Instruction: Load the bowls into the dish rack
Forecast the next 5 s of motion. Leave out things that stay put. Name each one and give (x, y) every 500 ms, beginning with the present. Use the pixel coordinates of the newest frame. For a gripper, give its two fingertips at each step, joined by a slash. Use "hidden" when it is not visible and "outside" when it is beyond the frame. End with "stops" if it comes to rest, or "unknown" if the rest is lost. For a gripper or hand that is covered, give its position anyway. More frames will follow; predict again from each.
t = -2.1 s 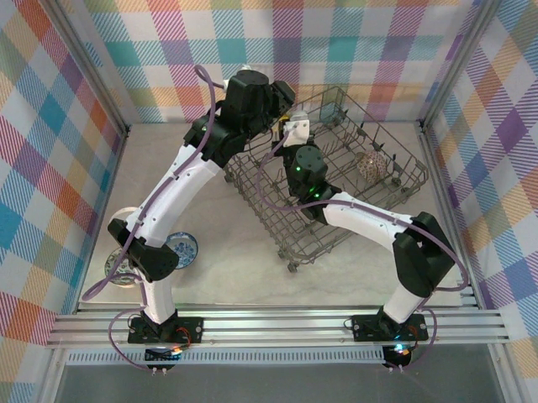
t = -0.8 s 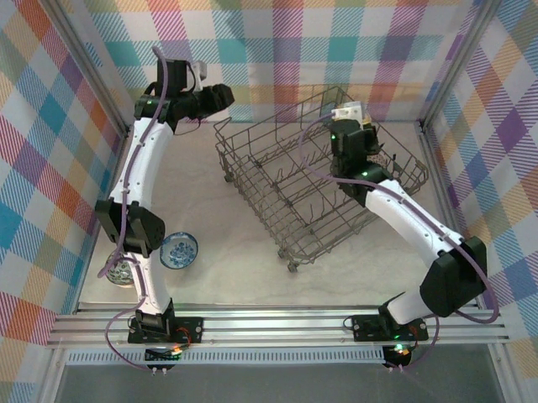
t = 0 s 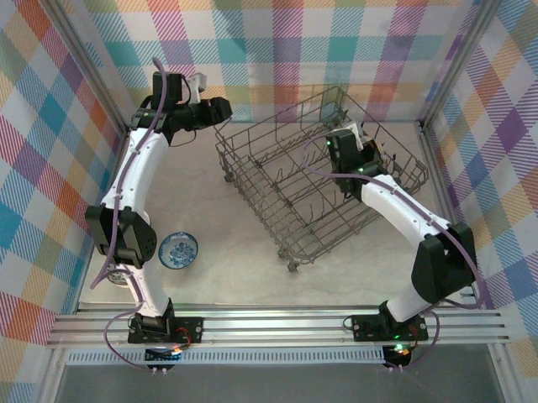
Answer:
orange and blue floral bowl: (362, 148) (362, 155) (361, 160) (356, 165) (355, 171) (351, 176) hidden hidden hidden hidden hidden
robot's left gripper: (216, 115)/(230, 110) (216, 118)/(230, 113) (217, 116)/(230, 111) (218, 116)/(231, 110) (219, 117)/(231, 111) (219, 117)/(232, 111) (218, 120)/(231, 113) (185, 140)/(201, 131) (165, 224)/(183, 210) (174, 240)/(189, 226) (179, 243)/(191, 234)
robot's right gripper: (374, 149)/(374, 149) (370, 154)/(370, 154) (365, 156)/(365, 155) (361, 160)/(361, 160) (359, 168)/(360, 167) (357, 173)/(360, 170) (345, 173)/(364, 160) (318, 159)/(347, 145) (298, 159)/(326, 146) (302, 163)/(331, 152) (303, 167)/(332, 157)

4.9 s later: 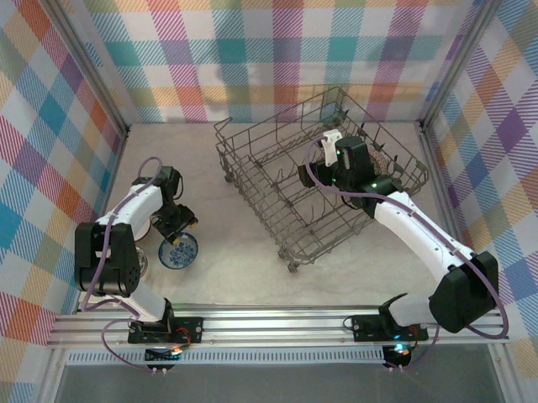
blue and white bowl: (178, 250) (176, 253) (171, 251) (186, 211) (201, 171) (218, 136) (235, 129) (242, 128) (246, 128) (251, 129) (268, 126)
robot's left gripper: (178, 239)/(190, 229) (184, 244)/(190, 239) (185, 239)/(187, 237) (180, 208)/(181, 207) (194, 144)/(194, 142) (225, 116)/(226, 115) (244, 109)/(245, 108) (245, 107)/(246, 106) (246, 109)/(247, 108) (247, 110)/(249, 107) (250, 114)/(259, 98)
robot's right gripper: (304, 167)/(332, 157) (302, 168)/(330, 159) (301, 169)/(330, 159) (295, 161)/(322, 150) (279, 151)/(302, 139) (267, 151)/(285, 137) (250, 146)/(265, 137) (250, 129)/(263, 124) (251, 128)/(259, 126) (257, 124)/(260, 123) (266, 111)/(268, 111)

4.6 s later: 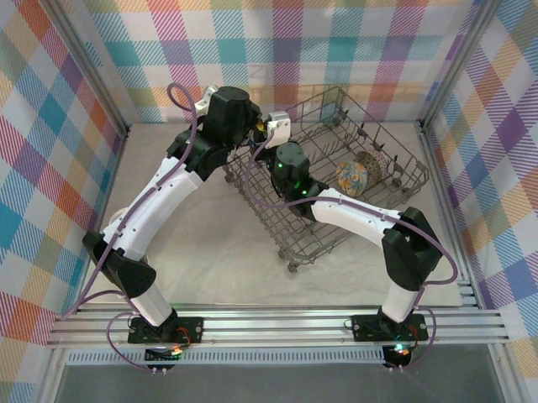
blue and white bowl: (251, 129) (272, 125) (293, 121) (314, 118) (328, 142) (341, 166) (350, 170) (353, 170) (354, 173) (348, 168) (341, 163)
robot's left gripper: (247, 112)/(251, 107) (249, 113)/(261, 95) (217, 79)/(228, 59) (204, 101)/(218, 87) (208, 111)/(221, 99) (210, 115)/(222, 103) (213, 116)/(224, 104) (214, 116)/(225, 105) (215, 115)/(226, 104) (216, 114)/(226, 102) (218, 112)/(227, 100)
robot's right gripper: (259, 122)/(262, 122) (271, 106)/(273, 106) (298, 99)/(300, 99) (334, 111)/(335, 111) (355, 149)/(356, 148) (360, 163)/(361, 162) (361, 167)/(362, 166) (362, 168)/(363, 168) (363, 170)/(364, 169) (357, 165)/(358, 164) (352, 158)/(353, 158)

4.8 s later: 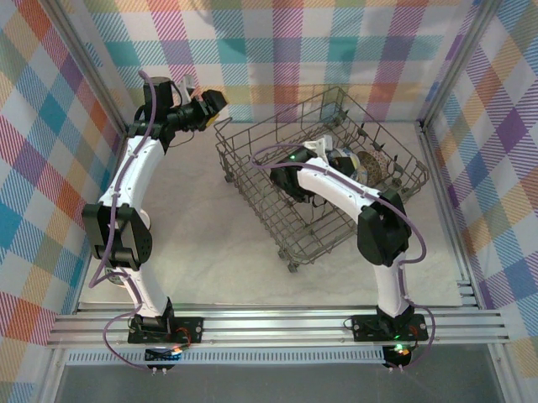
blue and white bowl: (343, 164) (339, 163) (335, 162) (336, 163) (342, 166) (343, 167) (344, 168) (349, 172) (356, 178) stops
robot's right gripper: (353, 161)/(354, 161) (346, 155)/(347, 155) (332, 146)/(333, 145) (343, 156)/(343, 155) (350, 159)/(351, 158) (349, 152)/(350, 151) (352, 158)/(353, 157) (358, 162)/(359, 161) (365, 174)/(366, 173) (367, 172)/(368, 172) (362, 170)/(362, 170)

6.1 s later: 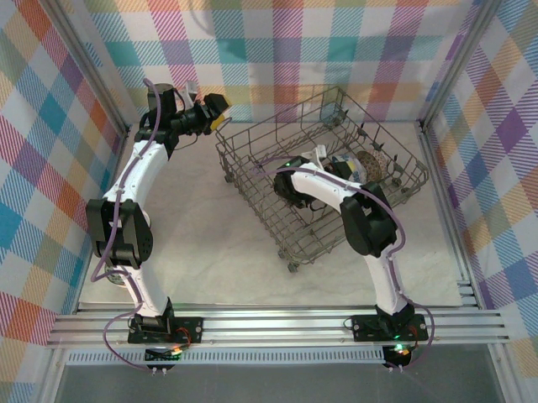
blue and white bowl: (348, 170) (344, 170) (341, 171) (340, 174) (340, 180) (340, 184) stops
robot's left gripper: (223, 116)/(230, 104) (223, 116)/(230, 104) (223, 116)/(230, 104) (223, 116)/(230, 104) (223, 116)/(230, 104) (223, 115)/(230, 103) (223, 115)/(229, 103) (223, 115)/(229, 102) (223, 116)/(230, 103) (223, 118)/(231, 106) (216, 124)/(227, 113)
robot's right gripper: (350, 166)/(351, 166) (346, 167)/(346, 166) (343, 167)/(344, 167) (342, 168)/(342, 167) (338, 174)/(341, 171) (339, 179)/(343, 176) (339, 180)/(347, 174) (338, 179)/(349, 172) (339, 178)/(352, 171) (339, 172)/(355, 165) (313, 160)/(334, 151)

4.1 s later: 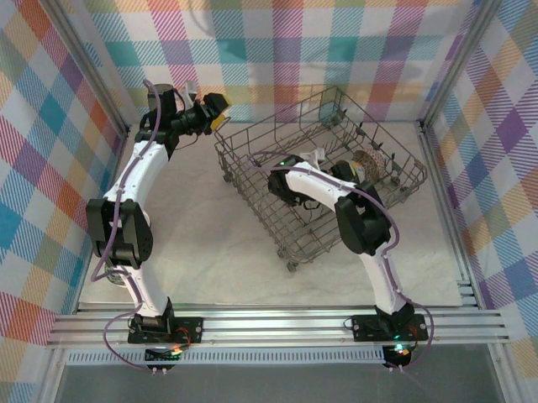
black and white leaf-patterned bowl: (127, 266) (127, 266) (127, 266) (127, 266) (127, 266) (127, 266) (127, 266) (130, 266) (137, 267) (139, 265) (136, 260)
robot's left gripper: (223, 116)/(230, 103) (222, 119)/(230, 107) (212, 128)/(224, 117) (168, 148)/(189, 136) (134, 220)/(157, 207) (135, 249)/(154, 236) (137, 258)/(157, 247) (144, 263)/(157, 256) (152, 261)/(156, 258) (160, 256)/(163, 254) (152, 247)/(153, 246)
robot's right gripper: (339, 176)/(352, 170) (337, 176)/(355, 169) (309, 158)/(330, 149) (298, 148)/(321, 139) (292, 164)/(313, 154) (290, 164)/(310, 153) stops

